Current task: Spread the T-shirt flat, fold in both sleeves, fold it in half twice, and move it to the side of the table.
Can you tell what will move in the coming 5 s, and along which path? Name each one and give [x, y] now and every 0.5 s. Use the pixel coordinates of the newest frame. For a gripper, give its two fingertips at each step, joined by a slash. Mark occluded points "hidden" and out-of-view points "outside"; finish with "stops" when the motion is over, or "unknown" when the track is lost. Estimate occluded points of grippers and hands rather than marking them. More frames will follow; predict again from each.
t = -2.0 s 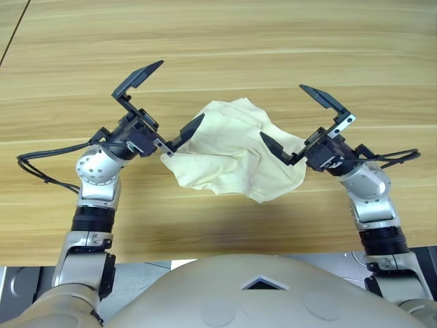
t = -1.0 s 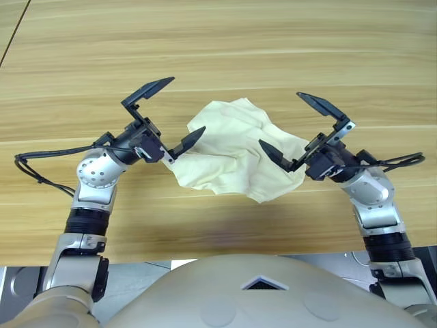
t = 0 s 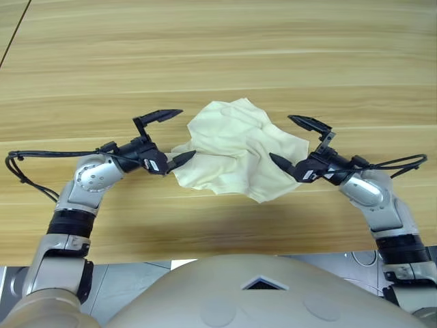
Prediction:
pale yellow T-shirt: [237, 151] [237, 151] [237, 152] [237, 152] [237, 152] [237, 152] [237, 152] [239, 167] [243, 202] [245, 207] [244, 111]
left gripper: [183, 111]/[196, 151] [176, 116]/[185, 153] [170, 120]/[175, 156] [165, 124]/[173, 164] [166, 142]/[174, 183] [173, 170]/[172, 193] [174, 178]/[173, 188] [156, 183]/[155, 186] [112, 185]/[110, 190] [91, 161]/[89, 167] [147, 57]/[147, 59]
right gripper: [287, 116]/[269, 153] [293, 116]/[277, 152] [298, 117]/[284, 150] [297, 128]/[282, 162] [294, 151]/[284, 188] [299, 159]/[300, 190] [298, 174]/[300, 190] [320, 190]/[323, 196] [378, 203]/[380, 208] [407, 180]/[409, 184] [338, 44]/[339, 50]

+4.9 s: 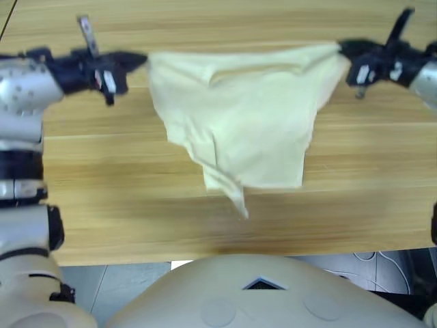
pale yellow T-shirt: [244, 111] hidden hidden [240, 142] [242, 163] [242, 163] [242, 162] [247, 162] [265, 163] [275, 163] [275, 163]
left gripper: [147, 57]/[147, 59] outside outside [165, 182]/[164, 184] [169, 215]/[168, 219] [152, 185]/[158, 210] [159, 141]/[163, 159] [167, 150]/[168, 167] [172, 153]/[171, 169] [180, 158]/[178, 174] [192, 168]/[188, 183]
right gripper: [338, 44]/[339, 50] outside outside [303, 206]/[307, 213] [297, 223]/[304, 238] [337, 187]/[324, 219] [309, 141]/[298, 178] [326, 133]/[312, 168] [353, 124]/[333, 159] [363, 120]/[340, 155] [356, 121]/[333, 155]

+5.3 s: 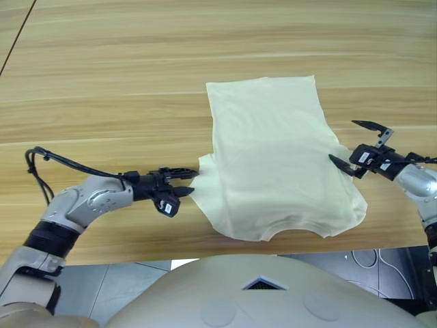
pale yellow T-shirt: [275, 163] [270, 156] [242, 152] [237, 162] [245, 165] [262, 167] stops
left gripper: [199, 174]/[195, 189] [181, 157]/[179, 173] [168, 135]/[167, 152] [145, 163]/[146, 180] [146, 170]/[148, 189] [150, 170]/[152, 190] [158, 174]/[158, 194] [167, 178]/[165, 197] [173, 183]/[170, 199] [171, 191]/[169, 196] [178, 187]/[176, 190]
right gripper: [352, 121]/[328, 154] [393, 105]/[373, 134] [436, 68]/[429, 87] [328, 129]/[305, 172] [331, 158]/[317, 195] [360, 159]/[340, 195] [363, 150]/[339, 186] [366, 140]/[339, 178] [366, 133]/[336, 171] [354, 133]/[326, 171] [354, 133]/[326, 171]

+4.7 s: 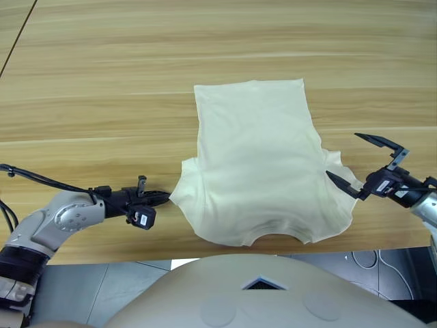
left gripper: [171, 195]/[170, 198] [182, 181]/[180, 185] [195, 177]/[193, 182] [218, 175]/[216, 180] [228, 175]/[227, 180] [238, 177]/[237, 182] [243, 169]/[244, 183] [243, 148]/[246, 177] [243, 141]/[248, 179] stops
right gripper: [354, 133]/[326, 171] [354, 133]/[326, 171] [352, 135]/[324, 172] [351, 133]/[322, 172] [352, 132]/[323, 170] [353, 131]/[323, 169] [370, 131]/[341, 169] [401, 137]/[374, 173] [375, 156]/[361, 191] [365, 172]/[359, 194] [359, 184]/[361, 191]

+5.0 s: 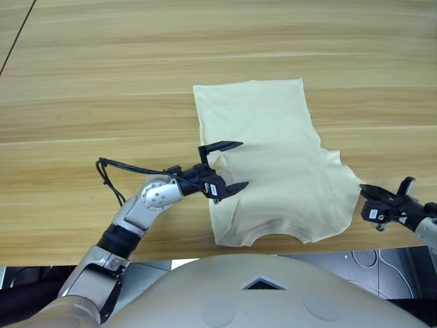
left gripper: [244, 143]/[249, 182] [244, 144]/[250, 183] [246, 144]/[252, 183] [248, 144]/[254, 183] [239, 155]/[242, 194] [224, 175]/[222, 212] [208, 194]/[201, 230] [211, 212]/[200, 248] [223, 215]/[211, 252] [226, 219]/[216, 246] [222, 228]/[218, 240]
right gripper: [359, 184]/[361, 191] [351, 180]/[353, 187] [328, 180]/[331, 186] [305, 179]/[309, 186] [305, 182]/[308, 192] [319, 187]/[321, 204] [332, 191]/[335, 216] [327, 206]/[332, 234] [321, 217]/[325, 238] [318, 229]/[321, 239] [317, 233]/[320, 238]

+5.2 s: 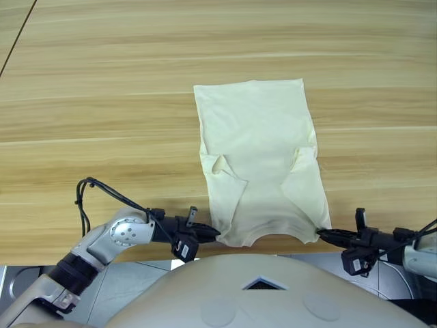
pale yellow T-shirt: [260, 163] [255, 167] [250, 171] [244, 177] [242, 146] [238, 138] [234, 129] [234, 127] [236, 149] [240, 176] [242, 187]
left gripper: [221, 233]/[218, 238] [208, 232]/[204, 238] [195, 231]/[190, 237] [192, 221]/[188, 228] [178, 121]/[179, 126] [191, 104]/[193, 108] [188, 98]/[191, 102] [172, 75]/[177, 81] [152, 58]/[161, 63] [133, 43]/[144, 46] [120, 35]/[133, 38]
right gripper: [316, 232]/[320, 237] [312, 237]/[316, 243] [309, 243]/[313, 248] [311, 232]/[315, 237] [302, 126]/[304, 131] [293, 107]/[293, 112] [283, 109]/[282, 114] [312, 68]/[299, 83] [294, 104]/[285, 130] [262, 161]/[260, 199] [233, 129]/[224, 176]

